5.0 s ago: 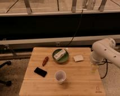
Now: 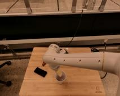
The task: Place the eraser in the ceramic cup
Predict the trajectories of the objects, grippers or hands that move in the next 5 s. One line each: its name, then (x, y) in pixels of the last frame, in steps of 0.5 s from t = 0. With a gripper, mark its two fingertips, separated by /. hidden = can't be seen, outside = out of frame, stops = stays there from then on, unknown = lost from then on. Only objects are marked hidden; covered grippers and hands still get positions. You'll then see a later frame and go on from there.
robot's right gripper: (60, 74)/(49, 65) (56, 75)/(45, 67) (55, 76)/(44, 68) (53, 77)/(41, 69) (51, 77)/(40, 71) (51, 78)/(39, 73) (50, 80)/(38, 76) (49, 82)/(37, 79) (47, 84)/(39, 82) (44, 85)/(42, 84) (42, 82)/(38, 82)

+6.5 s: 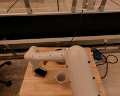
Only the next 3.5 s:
black smartphone: (41, 72) (41, 73) (42, 73) (42, 73) (42, 73) (43, 73) stops
robot's right gripper: (44, 69)/(31, 73) (46, 69)/(34, 73) (43, 72)/(39, 74) (41, 72)/(41, 73) (41, 73)/(40, 74) (41, 74)/(40, 74) (41, 72)/(40, 72) (42, 71)/(41, 71)

